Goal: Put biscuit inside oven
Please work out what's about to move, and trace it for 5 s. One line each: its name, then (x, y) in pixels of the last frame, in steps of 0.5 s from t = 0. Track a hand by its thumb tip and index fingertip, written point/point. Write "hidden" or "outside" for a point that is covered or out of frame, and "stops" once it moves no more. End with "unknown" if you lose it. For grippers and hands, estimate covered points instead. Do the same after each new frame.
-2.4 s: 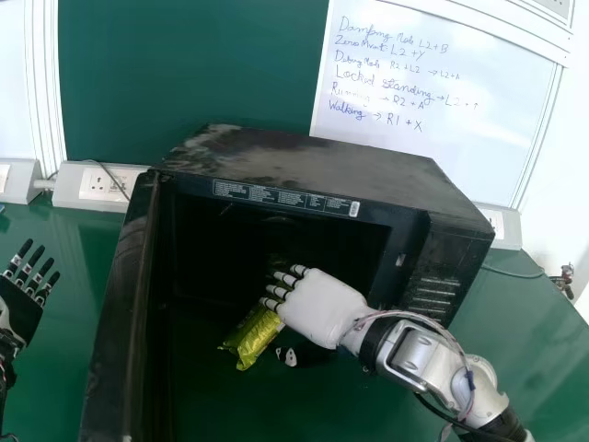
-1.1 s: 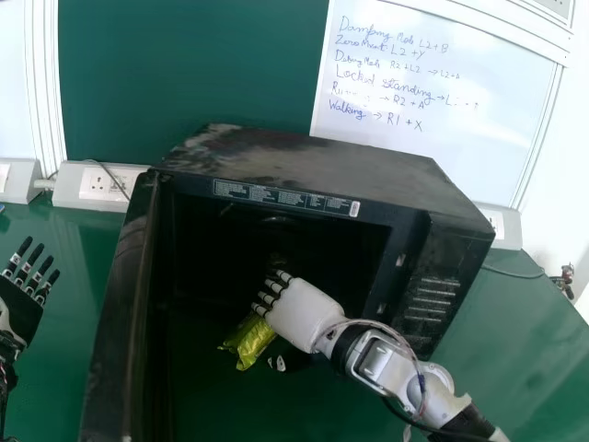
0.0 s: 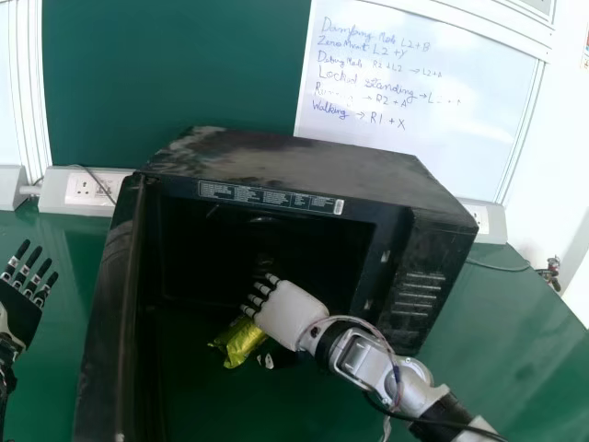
yellow-green biscuit packet: (248, 331) (248, 329) (248, 326) (250, 322) (257, 316) (265, 309) (274, 318) (281, 312) (284, 306) (283, 273) (285, 249)
black microwave oven door: (118, 330) (121, 329) (121, 329) (124, 328) (127, 327) stops
right robot hand: (257, 355)/(241, 310) (255, 348)/(243, 303) (253, 343)/(243, 299) (252, 337)/(248, 297) (250, 329)/(255, 292) (249, 320)/(262, 288) (243, 313)/(262, 295) (247, 300)/(267, 287) (250, 294)/(270, 282) (258, 257)/(278, 248) (267, 228)/(287, 224)

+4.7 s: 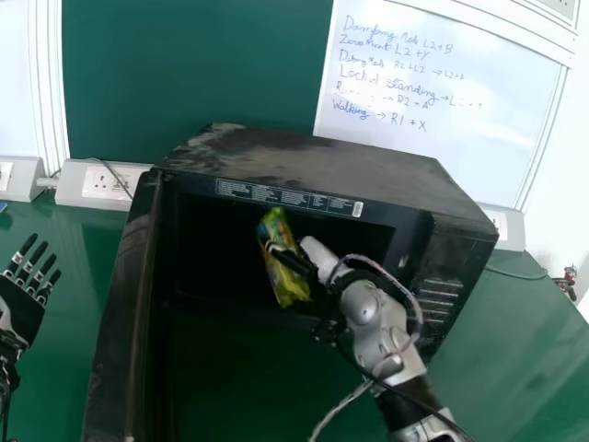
yellow-green biscuit packet: (283, 257) (287, 244) (287, 242) (287, 240) (286, 239) (266, 251) (234, 264) stops
right robot hand: (261, 239)/(282, 231) (271, 221)/(290, 220) (271, 219)/(290, 219) (272, 218)/(291, 218) (272, 216)/(291, 217) (251, 216)/(279, 219) (243, 213)/(268, 216) (246, 214)/(268, 217) (251, 220)/(269, 218) (267, 246)/(283, 245) (336, 261)/(333, 264)

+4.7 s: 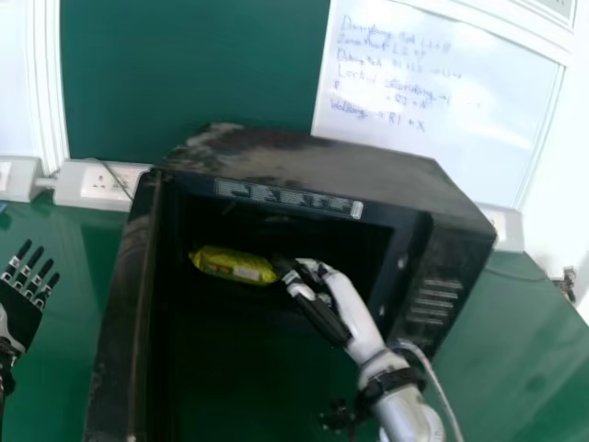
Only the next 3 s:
black microwave oven door: (131, 325) (131, 325) (131, 325) (131, 325) (136, 327) (217, 325) (279, 286)
left robot hand: (0, 239)/(29, 239) (0, 225)/(30, 226) (0, 212)/(43, 219) (25, 206)/(91, 224) (55, 214)/(121, 231) (84, 223)/(149, 245) (134, 220)/(197, 249)
right robot hand: (276, 259)/(293, 261) (376, 263)/(359, 266) (451, 262)/(429, 269) (484, 259)/(454, 263) (513, 265)/(481, 269) (520, 269)/(485, 271) (521, 271)/(485, 272)

